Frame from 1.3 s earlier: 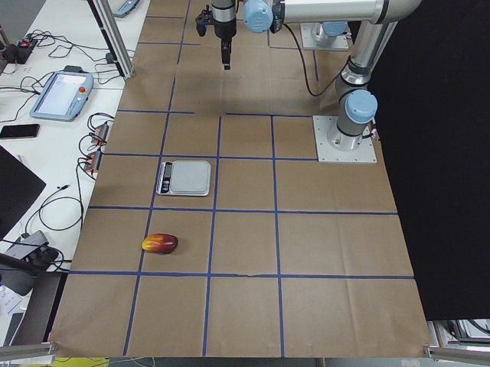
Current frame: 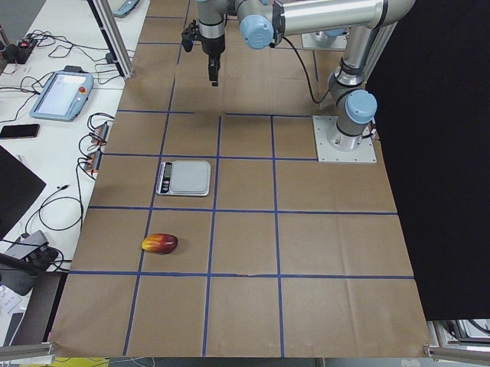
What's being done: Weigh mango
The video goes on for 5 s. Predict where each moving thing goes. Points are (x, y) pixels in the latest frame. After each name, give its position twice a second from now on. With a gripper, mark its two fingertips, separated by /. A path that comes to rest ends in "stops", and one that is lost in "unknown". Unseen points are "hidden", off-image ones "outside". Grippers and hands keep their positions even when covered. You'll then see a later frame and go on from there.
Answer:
red and yellow mango: (160, 243) (160, 243) (160, 243) (160, 243) (160, 243) (159, 242) (162, 230) (170, 199) (180, 168) stops
robot gripper: (215, 86)/(215, 82) (189, 149)/(192, 141) (168, 202)/(172, 191) (157, 233)/(162, 220) (150, 253)/(155, 238) (151, 253)/(155, 238) (154, 243)/(158, 227) (163, 211)/(166, 196) (176, 175)/(177, 163) (177, 165)/(178, 155) (178, 156)/(179, 147)

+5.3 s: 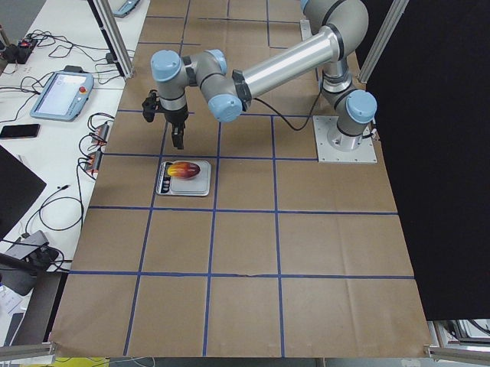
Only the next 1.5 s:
robot gripper: (179, 149)/(180, 141) (196, 114)/(196, 108) (212, 79)/(212, 75) (220, 60)/(220, 57)

